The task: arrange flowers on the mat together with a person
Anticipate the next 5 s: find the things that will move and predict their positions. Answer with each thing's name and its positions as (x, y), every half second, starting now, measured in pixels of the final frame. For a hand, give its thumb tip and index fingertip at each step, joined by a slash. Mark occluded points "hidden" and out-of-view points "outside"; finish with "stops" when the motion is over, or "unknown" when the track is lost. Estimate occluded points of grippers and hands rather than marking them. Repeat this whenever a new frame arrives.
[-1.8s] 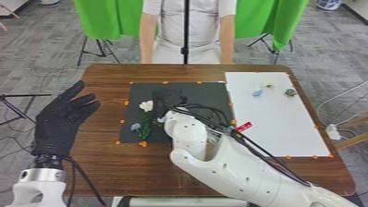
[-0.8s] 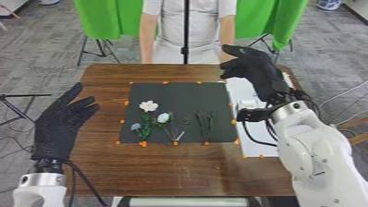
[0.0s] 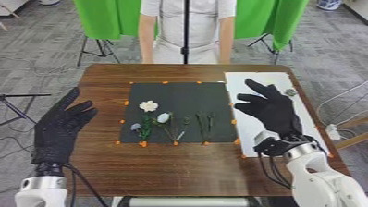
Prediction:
blue open flower: hidden hidden hidden hidden (220, 92) (176, 116) stops
left robot hand: (56, 112)/(77, 89) (59, 112)/(81, 90) (63, 113)/(84, 90) (63, 113)/(85, 90) (65, 113)/(86, 90) (65, 113)/(87, 91) (66, 113)/(88, 91) (68, 111)/(90, 89) (68, 108)/(90, 86) (68, 105)/(91, 83) (69, 102)/(92, 81)
right robot hand: (272, 86)/(247, 81) (272, 88)/(247, 83) (272, 90)/(247, 85) (271, 91)/(246, 86) (270, 92)/(245, 88) (270, 93)/(245, 89) (277, 95)/(252, 90) (303, 99)/(277, 91) (296, 98)/(278, 92) (294, 96)/(284, 91) (293, 96)/(286, 92)
human hand on the left: outside outside (212, 72)/(218, 74) (247, 86)/(252, 93) (216, 89)/(219, 96) (175, 102)/(177, 108) (163, 59)/(164, 67) outside outside outside outside

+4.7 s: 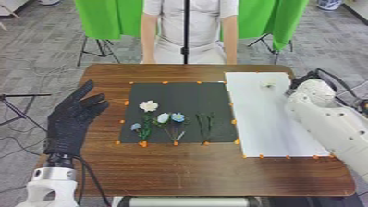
small grey flower: (291, 92) hidden hidden hidden hidden hidden (217, 89) (210, 101) (204, 114) stops
right robot hand: (294, 95)/(288, 91) (293, 96)/(284, 93) (291, 96)/(281, 95) (287, 96)/(279, 95) (276, 95)/(269, 93) (249, 92)/(243, 89) (222, 89)/(216, 85) (214, 101)/(208, 98) (207, 113)/(201, 111) (209, 113)/(202, 111) (210, 113)/(200, 110)

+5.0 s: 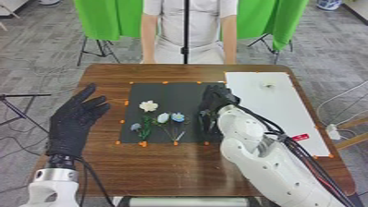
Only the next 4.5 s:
cream white carnation: (269, 85) (269, 85) hidden (269, 85) (269, 85) (269, 85) (269, 85) (242, 105) (220, 120) (219, 120)
left robot hand: (70, 106)/(94, 85) (71, 107)/(95, 86) (67, 109)/(91, 88) (63, 116)/(86, 94) (71, 118)/(93, 97) (73, 116)/(95, 96) (76, 117)/(97, 98) stops
right robot hand: (210, 113)/(200, 110) (219, 105)/(202, 101) (263, 86)/(240, 73) (271, 99)/(249, 95) (277, 99)/(250, 97) (275, 100)/(250, 96) (270, 104)/(247, 101) (270, 105)/(247, 101) stops
human hand on the left: outside outside outside outside outside (195, 56)/(198, 64) (270, 78)/(273, 88) (243, 95)/(244, 106) (210, 101)/(208, 111) (147, 59)/(144, 63)

